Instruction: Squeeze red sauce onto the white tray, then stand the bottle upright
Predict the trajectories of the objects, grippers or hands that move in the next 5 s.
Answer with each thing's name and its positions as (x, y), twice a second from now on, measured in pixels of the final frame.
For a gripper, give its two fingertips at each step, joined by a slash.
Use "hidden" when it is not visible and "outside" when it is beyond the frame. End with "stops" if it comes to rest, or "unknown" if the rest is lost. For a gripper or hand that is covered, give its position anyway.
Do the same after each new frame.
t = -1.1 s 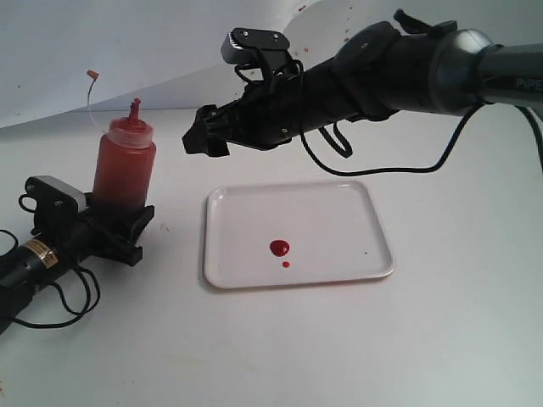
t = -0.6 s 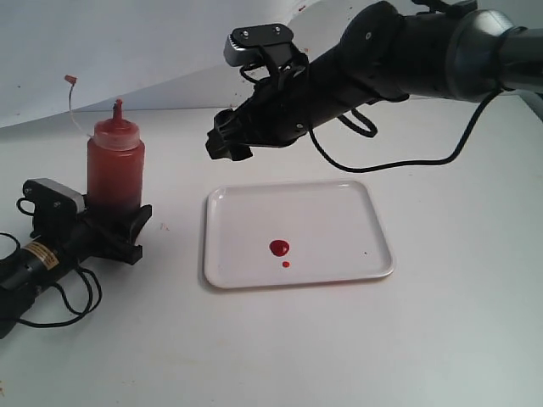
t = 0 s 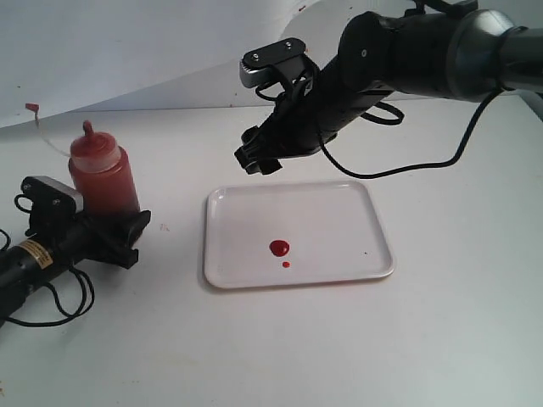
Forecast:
red sauce squeeze bottle: (106, 190) (91, 195) stops
robot's left gripper: (112, 197)/(150, 215) (98, 205)/(153, 224) (44, 199)/(114, 219) (49, 142)/(119, 191) outside outside outside outside outside stops
robot's right gripper: (246, 166)/(286, 146) (255, 172)/(295, 151) (274, 179)/(310, 161) (305, 148)/(337, 134) (328, 138)/(362, 124) (414, 141)/(419, 140) (506, 189)/(506, 189) outside outside stops

